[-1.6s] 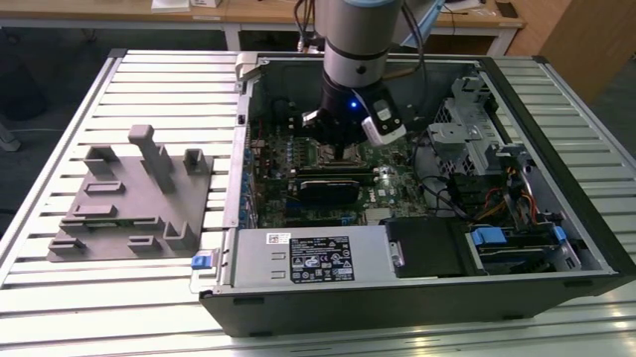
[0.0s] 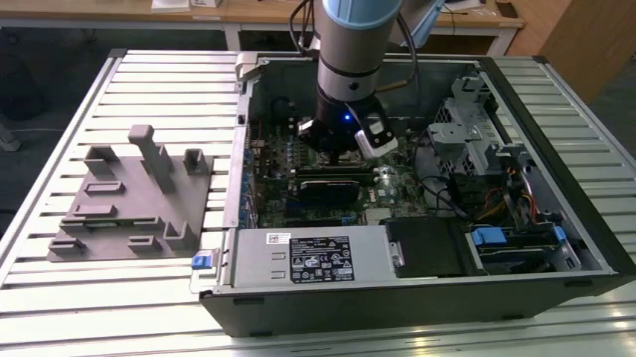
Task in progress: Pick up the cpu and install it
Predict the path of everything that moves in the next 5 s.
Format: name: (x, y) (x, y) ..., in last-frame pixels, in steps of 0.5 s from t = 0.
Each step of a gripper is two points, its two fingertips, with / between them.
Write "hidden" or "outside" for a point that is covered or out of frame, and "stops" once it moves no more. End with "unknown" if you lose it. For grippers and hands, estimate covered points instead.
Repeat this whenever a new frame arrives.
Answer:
gripper: (333, 165)/(332, 165) (330, 166)/(330, 166) (327, 166)/(327, 166) (326, 168)/(326, 168) (326, 170)/(326, 170) (324, 171)/(324, 171) (320, 170)/(320, 171) (318, 171)/(318, 171) stops

